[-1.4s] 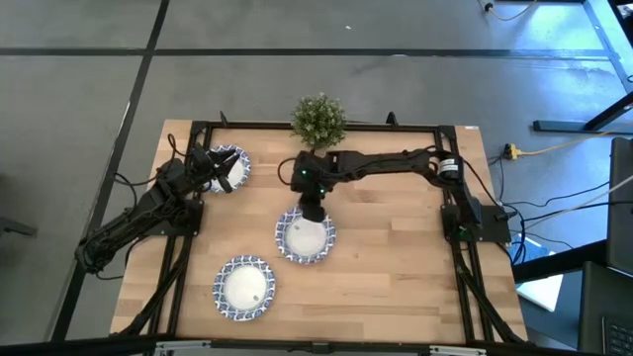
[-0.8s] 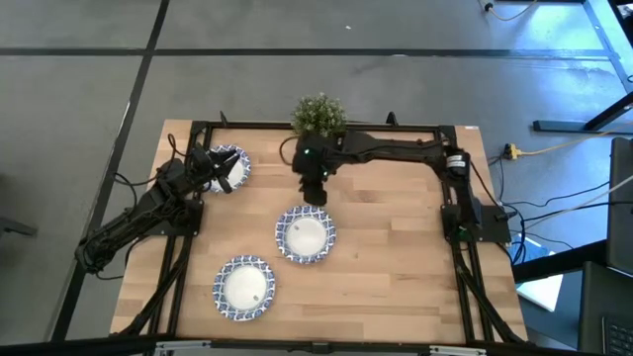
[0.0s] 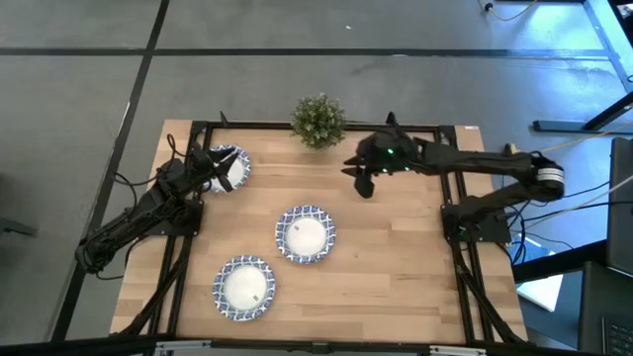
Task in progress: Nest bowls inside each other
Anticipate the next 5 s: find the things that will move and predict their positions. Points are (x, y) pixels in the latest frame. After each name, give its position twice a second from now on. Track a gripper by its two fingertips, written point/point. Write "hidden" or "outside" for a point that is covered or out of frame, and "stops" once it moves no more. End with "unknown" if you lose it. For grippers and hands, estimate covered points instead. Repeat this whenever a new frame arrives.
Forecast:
blue-patterned white paper bowl: (225, 168) (225, 168) (225, 168) (225, 168) (225, 168) (225, 168) (225, 168) (225, 169) (225, 169) (230, 169) (235, 175)
robot's left gripper: (233, 149)/(237, 153) (234, 149)/(237, 153) (231, 154)/(235, 158) (233, 152)/(238, 157) (239, 161)/(244, 164) (242, 171)/(247, 175) (243, 175)/(248, 179) (241, 179)/(246, 183) (240, 181)/(245, 184) (243, 184)/(244, 184) (249, 188)/(251, 190)
robot's right gripper: (342, 171)/(344, 164) (363, 183)/(365, 176) (367, 182)/(368, 175) (367, 182)/(369, 175) stops

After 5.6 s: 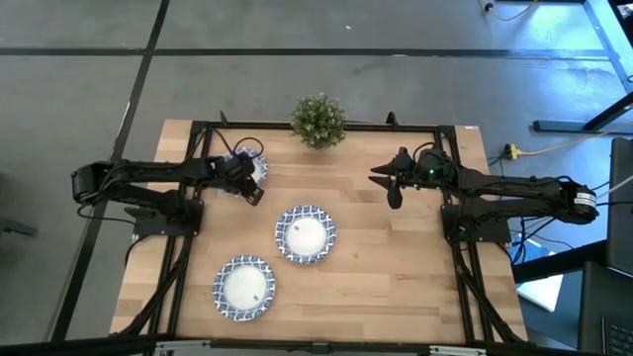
blue-patterned white paper bowl: (241, 172) (259, 172) (278, 176) (288, 197) (298, 218) (305, 230) stops
robot's left gripper: (253, 186)/(255, 187) (265, 186)/(265, 187) (277, 189)/(277, 189) (286, 211)/(286, 211) (291, 233)/(291, 233) (294, 248)/(294, 248) (301, 248)/(301, 252) (307, 247)/(305, 253) (281, 225)/(279, 231) (248, 233)/(247, 238) (233, 251)/(233, 256)

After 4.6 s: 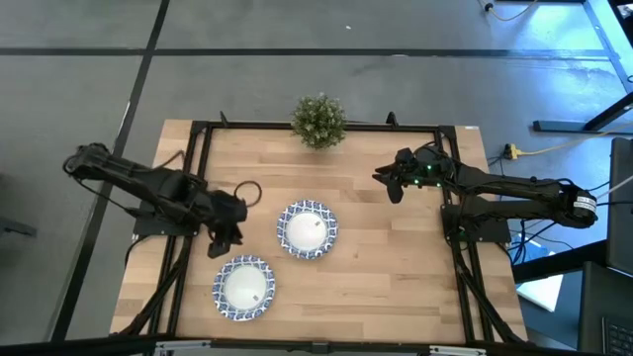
blue-patterned white paper bowl: (244, 288) (244, 288) (244, 288) (244, 288) (244, 287) (244, 287) (244, 286) (244, 286) (244, 284) (241, 276) (239, 270)
robot's left gripper: (243, 237)/(243, 242) (232, 253)/(231, 258) (234, 255)/(234, 261) (246, 250)/(247, 255) (248, 255)/(248, 260) (248, 256)/(248, 261) (245, 253)/(245, 259) (244, 255)/(245, 260) (243, 252)/(244, 257) (251, 244)/(252, 249) (254, 239)/(254, 244)
robot's right gripper: (372, 176)/(375, 171) (372, 175)/(374, 170) (371, 176)/(374, 171) (370, 173)/(372, 168) (370, 175)/(371, 169) (369, 174)/(371, 169) (369, 174)/(371, 168) (369, 174)/(371, 168) (369, 172)/(371, 167) (376, 154)/(379, 148) (380, 146)/(383, 141)

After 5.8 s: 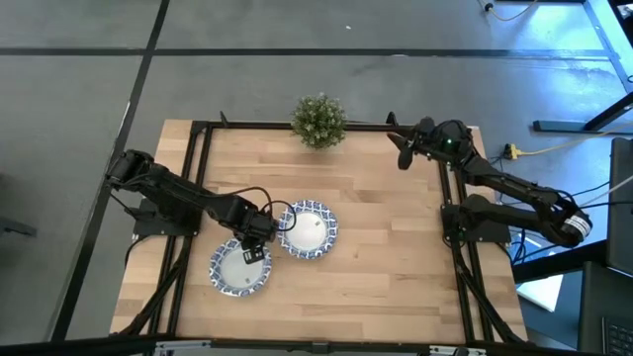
blue-patterned white paper bowl: (240, 267) (240, 267) (242, 266) (243, 262) (245, 258) stops
robot's left gripper: (254, 237)/(256, 242) (254, 237)/(256, 242) (257, 236)/(258, 241) (261, 235)/(262, 239) (273, 237)/(274, 242) (286, 225)/(288, 232) (281, 204)/(285, 211) (282, 189)/(286, 196) (282, 187)/(286, 194) (273, 195)/(276, 202) (259, 216)/(260, 224)
robot's right gripper: (387, 134)/(391, 129) (396, 120)/(401, 115) (399, 116)/(405, 110) stops

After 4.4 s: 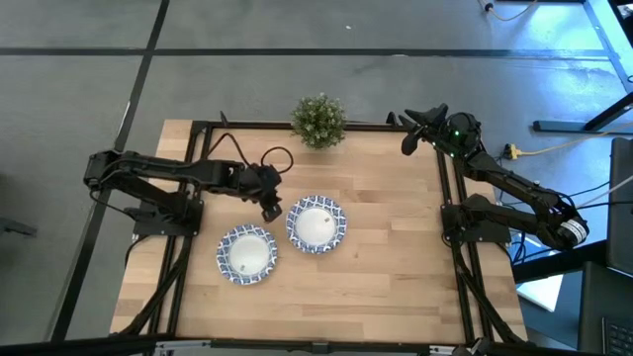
blue-patterned white paper bowl: (246, 254) (246, 254) (246, 254) (246, 254) (249, 253) (264, 247) (279, 241) (293, 234) (305, 223) (315, 218) (319, 221)
robot's left gripper: (278, 191)/(281, 198) (262, 212)/(264, 219) (252, 220)/(252, 228) (253, 221)/(252, 229) (257, 223)/(256, 231) (258, 229)/(258, 229) (260, 224)/(260, 224) (290, 206)/(290, 206) (300, 193)/(300, 193) (302, 203)/(302, 203) (310, 200)/(311, 201)

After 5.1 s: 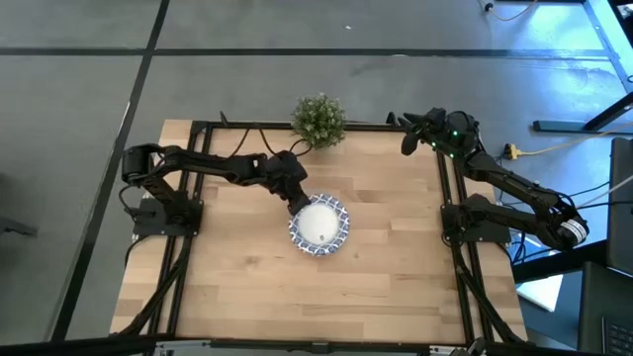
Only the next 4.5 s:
robot's left gripper: (310, 199)/(311, 202) (311, 196)/(312, 198) (302, 179)/(304, 183) (260, 122)/(264, 126) (241, 132)/(245, 135) (243, 137)/(246, 139) (250, 152)/(251, 154) stops
robot's right gripper: (398, 118)/(403, 114) (398, 119)/(403, 115) (398, 119)/(403, 115) (403, 115)/(409, 111) (413, 120)/(417, 116) (424, 130)/(429, 127) (415, 142)/(419, 137) (411, 147)/(415, 143) stops

